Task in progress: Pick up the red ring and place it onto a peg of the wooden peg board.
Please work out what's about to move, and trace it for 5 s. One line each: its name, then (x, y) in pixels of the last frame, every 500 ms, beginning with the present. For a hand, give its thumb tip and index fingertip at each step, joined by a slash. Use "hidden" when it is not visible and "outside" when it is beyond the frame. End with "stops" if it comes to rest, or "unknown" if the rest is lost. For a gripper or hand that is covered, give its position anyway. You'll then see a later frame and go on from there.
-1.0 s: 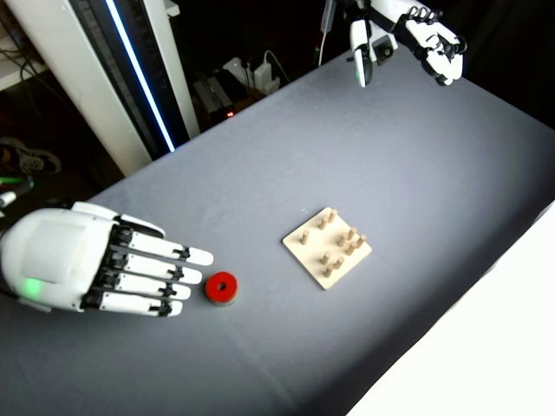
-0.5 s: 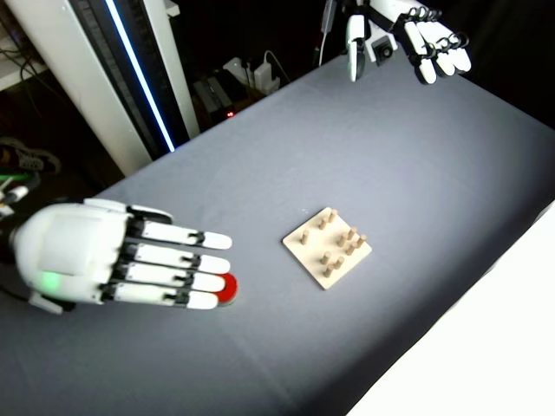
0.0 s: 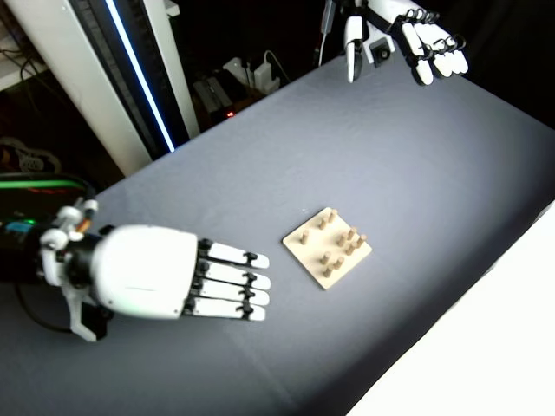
left robot hand: (199, 250)/(266, 263) (205, 275)/(257, 290) (206, 279)/(252, 292) (208, 281)/(237, 287) (217, 277)/(239, 277) (255, 247)/(279, 245) (290, 225)/(313, 221) (293, 232)/(316, 228) (293, 234)/(318, 230) (287, 225)/(322, 223) (280, 217)/(326, 216)

